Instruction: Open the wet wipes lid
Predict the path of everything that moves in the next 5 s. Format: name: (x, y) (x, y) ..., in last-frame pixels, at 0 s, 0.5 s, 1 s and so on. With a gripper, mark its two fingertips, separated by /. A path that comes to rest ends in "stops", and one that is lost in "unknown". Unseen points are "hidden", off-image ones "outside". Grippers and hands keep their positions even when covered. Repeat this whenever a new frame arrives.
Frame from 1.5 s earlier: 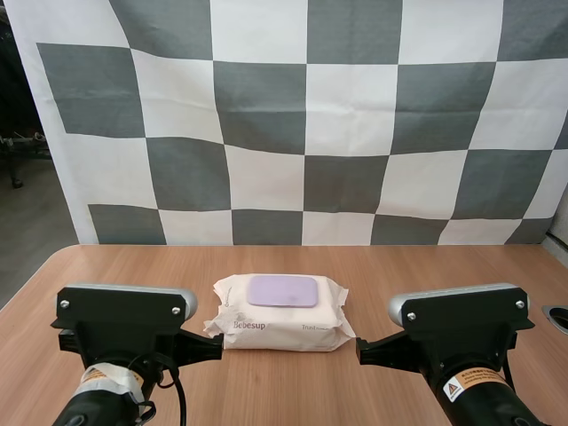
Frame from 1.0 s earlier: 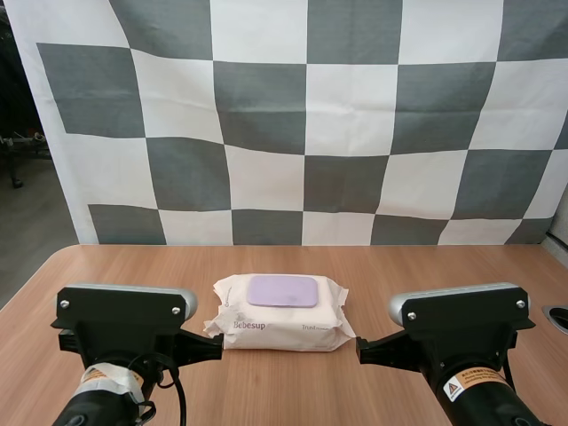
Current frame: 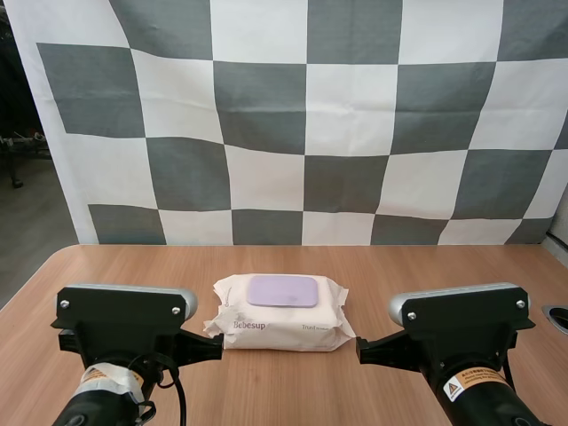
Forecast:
robot's left gripper: (169, 303)/(170, 303) (169, 303)/(170, 303) (169, 300)/(169, 300) (156, 247)/(156, 247) (101, 139)/(101, 139) outside outside (84, 217)/(84, 217) (131, 330)/(131, 330) (188, 296)/(188, 296) (206, 292)/(206, 292)
robot's right gripper: (410, 303)/(410, 303) (410, 303)/(410, 303) (410, 303)/(410, 303) (416, 285)/(416, 285) (440, 206)/(440, 206) (472, 26)/(472, 26) (449, 25)/(449, 25) (442, 194)/(442, 194) (441, 195)/(441, 195) (445, 207)/(445, 207) (444, 204)/(444, 204)

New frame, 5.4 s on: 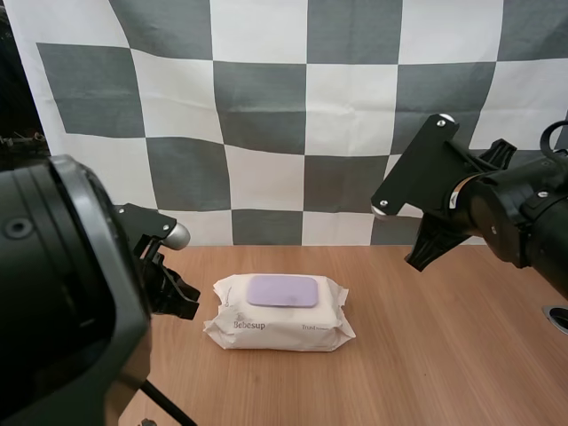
robot's left gripper: (196, 300)/(198, 301) (195, 294)/(217, 310) (202, 307)/(222, 322) (202, 309)/(222, 322) (218, 312)/(237, 328) (216, 306)/(236, 320) (218, 306)/(236, 320) (221, 317)/(238, 329) (232, 329)/(233, 330) (246, 327)/(246, 327) (247, 331)/(247, 331)
robot's right gripper: (442, 204)/(442, 204) (443, 206)/(443, 206) (443, 206)/(443, 206) (441, 207)/(441, 207) (441, 207)/(441, 207) (441, 208)/(441, 208) (442, 209)/(442, 209) (442, 209)/(442, 209) (432, 221)/(432, 221) (356, 277)/(356, 277) (322, 333)/(323, 317)

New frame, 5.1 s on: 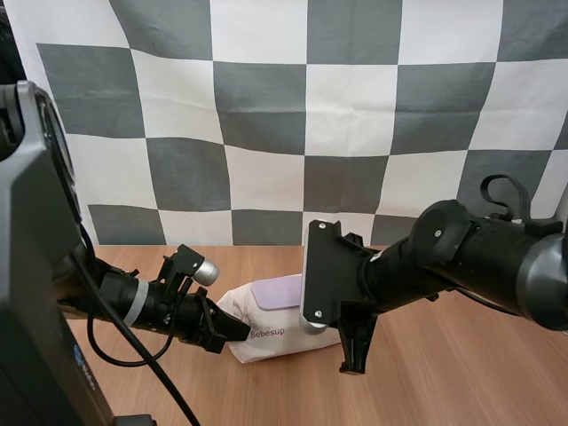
purple wipes lid: (288, 292) (287, 293) (287, 293) (287, 294) (287, 294) (287, 294) (286, 293) (285, 290) (281, 283) (275, 274) (269, 265)
robot's left gripper: (246, 332)/(247, 332) (246, 333)/(247, 333) (246, 336)/(246, 336) (246, 336)/(246, 336) (246, 336)/(246, 336) (246, 334)/(247, 335) (246, 334)/(247, 335) (246, 334)/(247, 335) (246, 336)/(246, 336) (245, 339)/(246, 340) (244, 346)/(244, 347)
robot's right gripper: (318, 323)/(319, 304) (298, 316)/(298, 296) (307, 322)/(307, 299) (305, 315)/(305, 294) (296, 314)/(296, 292) (296, 311)/(297, 289) (298, 319)/(298, 297) (298, 312)/(298, 293) (297, 296)/(297, 293) (295, 270)/(295, 269) (287, 246)/(287, 246)

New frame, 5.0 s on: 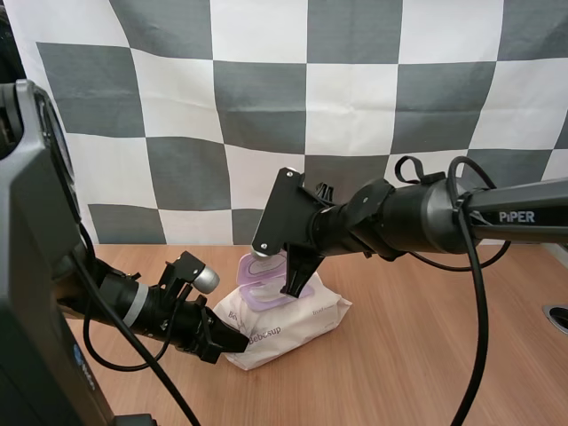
purple wipes lid: (269, 265) (263, 265) (257, 265) (253, 264) (258, 263) (264, 262) stops
robot's left gripper: (244, 346)/(244, 347) (242, 353)/(243, 353) (242, 353)/(243, 353) (239, 350)/(241, 352) (217, 319)/(232, 328) (141, 194)/(169, 195) outside outside (104, 319)/(106, 317) (195, 327)/(205, 321) (182, 288)/(201, 281)
robot's right gripper: (287, 246)/(287, 246) (285, 248)/(285, 248) (282, 253)/(282, 253) (282, 252)/(282, 252) (276, 242)/(287, 221) (285, 191)/(304, 169) (377, 156)/(386, 149) (404, 210)/(404, 210) (435, 222)/(435, 222) (420, 234)/(421, 234) (369, 304)/(372, 301)

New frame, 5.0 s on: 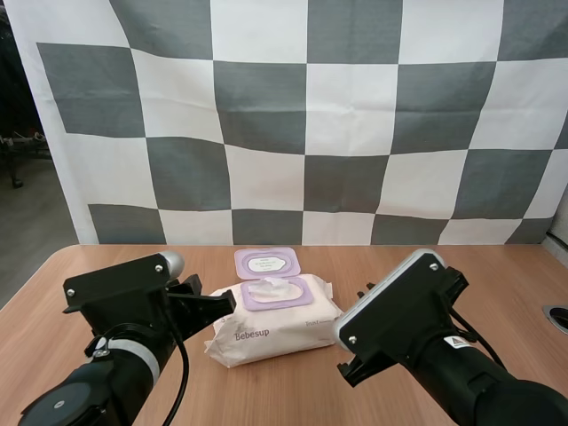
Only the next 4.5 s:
robot's left gripper: (182, 288)/(201, 281) (128, 278)/(152, 278) (54, 279)/(83, 279) (70, 244)/(99, 248) (169, 253)/(192, 263) (194, 295)/(213, 307) (155, 299)/(177, 308) (146, 300)/(169, 303) stops
robot's right gripper: (369, 304)/(372, 301) (384, 283)/(404, 277) (372, 292)/(391, 284) (364, 334)/(378, 318) (408, 296)/(425, 285) (417, 304)/(425, 294) (413, 310)/(414, 310) (426, 264)/(426, 264) (423, 294)/(423, 294) (421, 304)/(421, 304)

